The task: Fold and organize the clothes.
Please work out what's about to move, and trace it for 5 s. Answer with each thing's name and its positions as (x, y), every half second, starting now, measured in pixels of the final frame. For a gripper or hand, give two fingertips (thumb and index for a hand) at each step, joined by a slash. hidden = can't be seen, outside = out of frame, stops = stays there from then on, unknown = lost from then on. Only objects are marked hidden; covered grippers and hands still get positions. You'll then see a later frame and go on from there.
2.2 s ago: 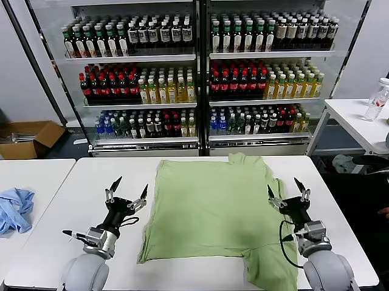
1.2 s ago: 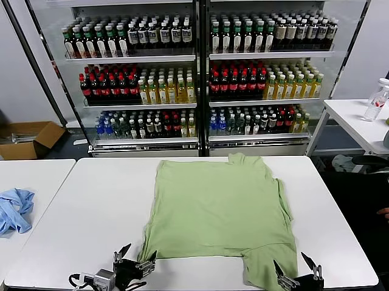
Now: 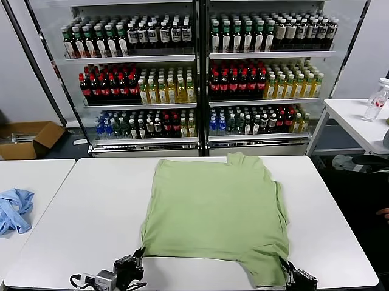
green shirt: (217, 213) (207, 224) (208, 211) (208, 206) (208, 205) (208, 205) (207, 205) (205, 211) (201, 220) (196, 230) (196, 230)
robot's left gripper: (144, 246)/(146, 247) (126, 264)/(128, 265) (130, 238)/(131, 238) (138, 210)/(139, 210) (133, 200)/(140, 203) (122, 217)/(143, 222) (128, 225)/(138, 228) (133, 230)/(134, 231) (121, 250)/(122, 251) (107, 245)/(118, 249) (104, 207)/(128, 214)
robot's right gripper: (277, 250)/(275, 250) (272, 260)/(270, 260) (271, 221)/(269, 221) (270, 207)/(268, 207) (276, 206)/(262, 208) (281, 221)/(259, 223) (268, 224)/(260, 225) (266, 228)/(263, 228) (263, 240)/(260, 241) (274, 225)/(259, 229) (266, 181)/(242, 186)

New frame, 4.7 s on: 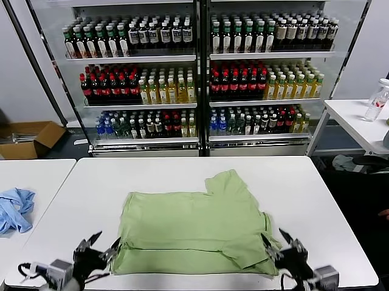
green shirt: (196, 230) (196, 230) (196, 230) (196, 230) (196, 230) (196, 230) (196, 231) (194, 233) (193, 233) (193, 234) (193, 240)
robot's left gripper: (104, 232)/(121, 237) (107, 198)/(130, 204) (118, 186)/(138, 190) (117, 184)/(136, 188) (124, 188)/(133, 189) (126, 186)/(127, 186) (126, 188)/(129, 188) (118, 188)/(132, 189) (124, 192)/(133, 193) (130, 193)/(131, 193) (122, 204)/(123, 204)
robot's right gripper: (275, 209)/(255, 214) (259, 171)/(237, 175) (244, 158)/(224, 159) (237, 161)/(218, 162) (228, 161)/(221, 161) (232, 156)/(230, 156) (236, 174)/(234, 174) (235, 182)/(233, 182) (235, 183)/(234, 184) (239, 182)/(238, 182) (251, 193)/(250, 193)

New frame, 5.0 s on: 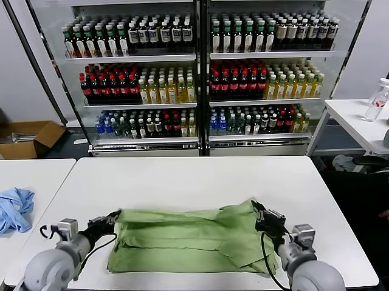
green shirt: (193, 240) (194, 244) (194, 245) (194, 245) (178, 243) (152, 240) (126, 237) (152, 237) (160, 239) stops
human hand: (379, 215)/(387, 219) outside (382, 212)/(381, 217) (380, 205)/(383, 212) outside outside outside outside outside outside outside
robot's left gripper: (121, 206)/(123, 206) (122, 224)/(123, 224) (110, 220)/(121, 221) (108, 230)/(133, 229) (118, 237)/(134, 235) (121, 231)/(124, 231) (61, 209)/(64, 209) (132, 211)/(133, 211) (176, 217)/(178, 217) (150, 211)/(167, 212) (120, 222)/(144, 223)
robot's right gripper: (252, 195)/(251, 195) (260, 214)/(258, 214) (275, 222)/(262, 223) (286, 217)/(259, 219) (287, 217)/(259, 219) (290, 215)/(261, 217) (290, 208)/(261, 211) (292, 206)/(263, 208) (291, 205)/(262, 207) (289, 203)/(260, 206) (288, 203)/(259, 206)

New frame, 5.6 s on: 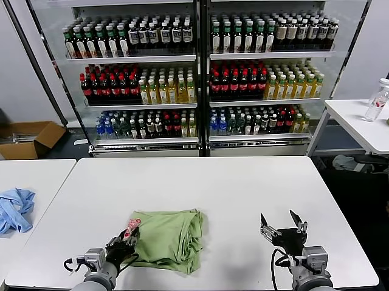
green shirt: (162, 240) (130, 233) (77, 224) (134, 228) (165, 227) (172, 226) (173, 225) (175, 224) (198, 218) (204, 217) (204, 217)
robot's left gripper: (129, 229)/(140, 229) (107, 217)/(109, 217) (54, 193)/(57, 193) (159, 212)/(161, 212) (185, 197)/(191, 197) (137, 188)/(159, 191) (111, 189)/(137, 194) (109, 189)/(135, 195) (117, 185)/(143, 192) (120, 174)/(144, 185) (118, 169)/(142, 177)
robot's right gripper: (287, 203)/(259, 205) (288, 202)/(260, 205) (287, 202)/(259, 204) (292, 201)/(263, 203) (289, 197)/(260, 200) (242, 200)/(218, 203) (209, 213)/(191, 215) (200, 209)/(195, 209) (232, 199)/(230, 199) (259, 182)/(244, 184) (277, 167)/(252, 172)

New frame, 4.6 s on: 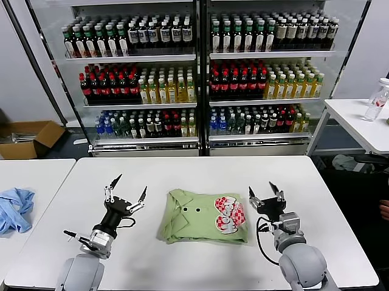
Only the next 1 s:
robot's left gripper: (121, 172)/(145, 183) (118, 169)/(142, 176) (115, 168)/(139, 174)
robot's right gripper: (264, 176)/(247, 180) (279, 165)/(254, 171) (283, 159)/(257, 166)

